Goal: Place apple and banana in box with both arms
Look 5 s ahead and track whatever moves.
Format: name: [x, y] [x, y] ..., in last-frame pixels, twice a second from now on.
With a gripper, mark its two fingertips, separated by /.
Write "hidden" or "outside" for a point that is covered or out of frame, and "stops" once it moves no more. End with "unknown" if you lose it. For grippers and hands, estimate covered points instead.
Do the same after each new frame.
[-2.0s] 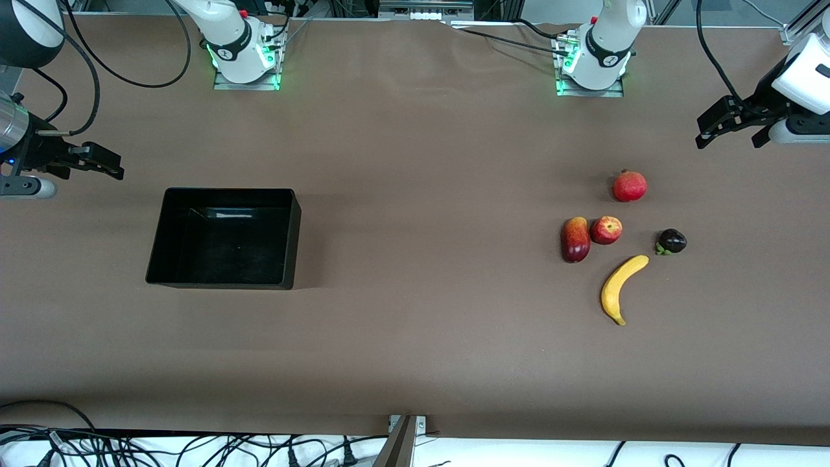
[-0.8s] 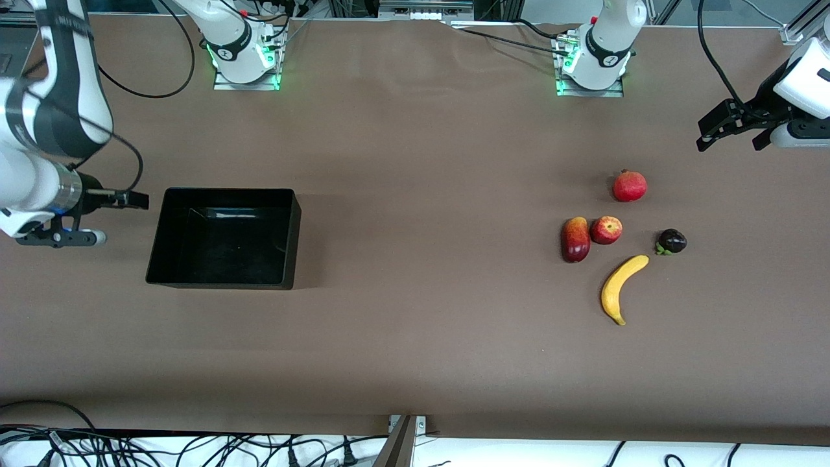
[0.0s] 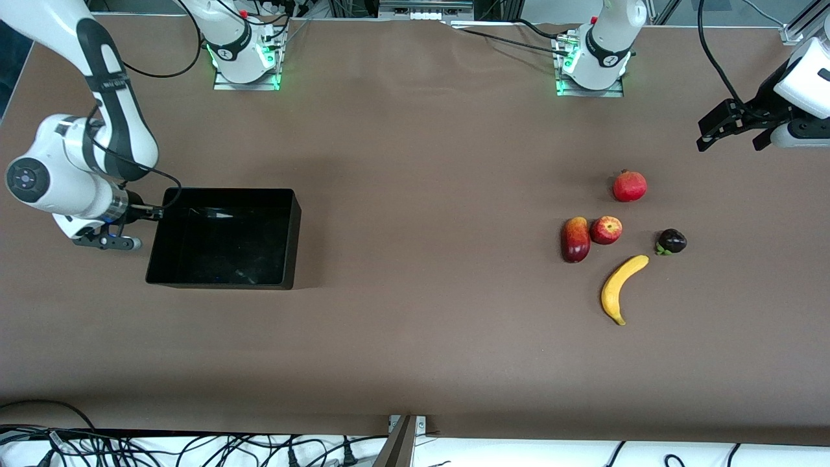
black box: [224, 239] [220, 242] [249, 242] [372, 233] [468, 225] [489, 224] stops
robot's left gripper: [701, 147]/[752, 146] [701, 147]/[752, 146] [701, 147]/[753, 146] [701, 148]/[752, 147] [700, 149]/[752, 149] [699, 150]/[750, 149] [698, 150]/[749, 149] [685, 162]/[733, 162] [657, 197]/[699, 197] [622, 212]/[659, 217] [601, 212]/[636, 223]
robot's right gripper: [140, 214]/[173, 218] [165, 223]/[171, 224] [179, 219]/[180, 219] [303, 214]/[305, 214] [419, 205]/[420, 205] [421, 213]/[434, 212] [346, 206]/[387, 209] [175, 210]/[223, 210] [113, 189]/[163, 188] [73, 174]/[121, 177] [74, 170]/[122, 174]

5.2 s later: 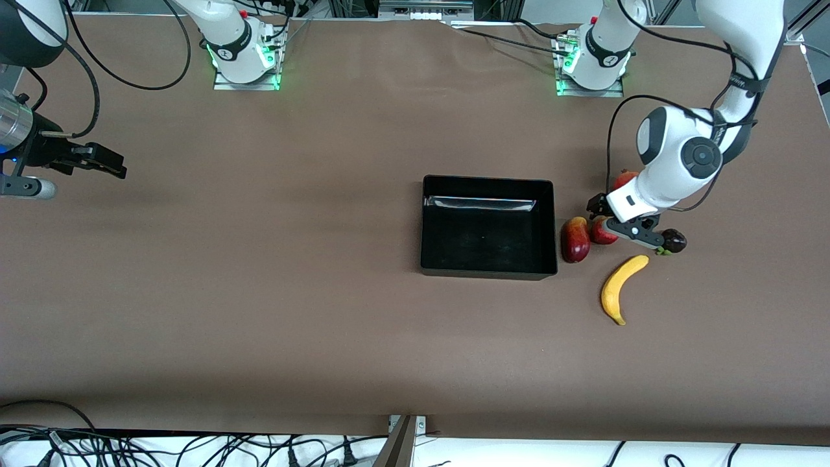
red-yellow apple: [606, 230] [606, 230] [606, 230] [580, 228] [548, 225] hidden hidden hidden [449, 218] stops
robot's left gripper: [592, 217]/[625, 229] [589, 220]/[621, 233] [591, 220]/[623, 232] [600, 229]/[623, 237] [558, 222]/[584, 232] [453, 203]/[477, 208] [439, 213]/[462, 218] [442, 220]/[476, 226] [561, 243]/[599, 251] [618, 255]/[652, 273] [611, 264]/[643, 282]

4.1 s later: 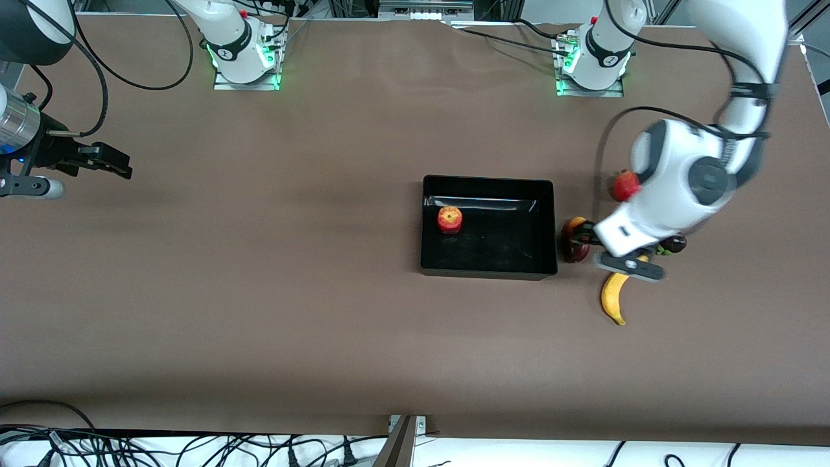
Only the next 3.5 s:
yellow banana: [619, 285] [619, 285] [619, 285] [612, 282] [580, 265] [548, 248] [526, 239] [504, 230]
robot's left gripper: [576, 244]/[613, 254] [620, 257]/[653, 275] [611, 264]/[642, 282] [615, 269]/[630, 278] [620, 268]/[632, 275] [552, 225]/[562, 235] [507, 207]/[515, 217] [504, 203]/[517, 219]

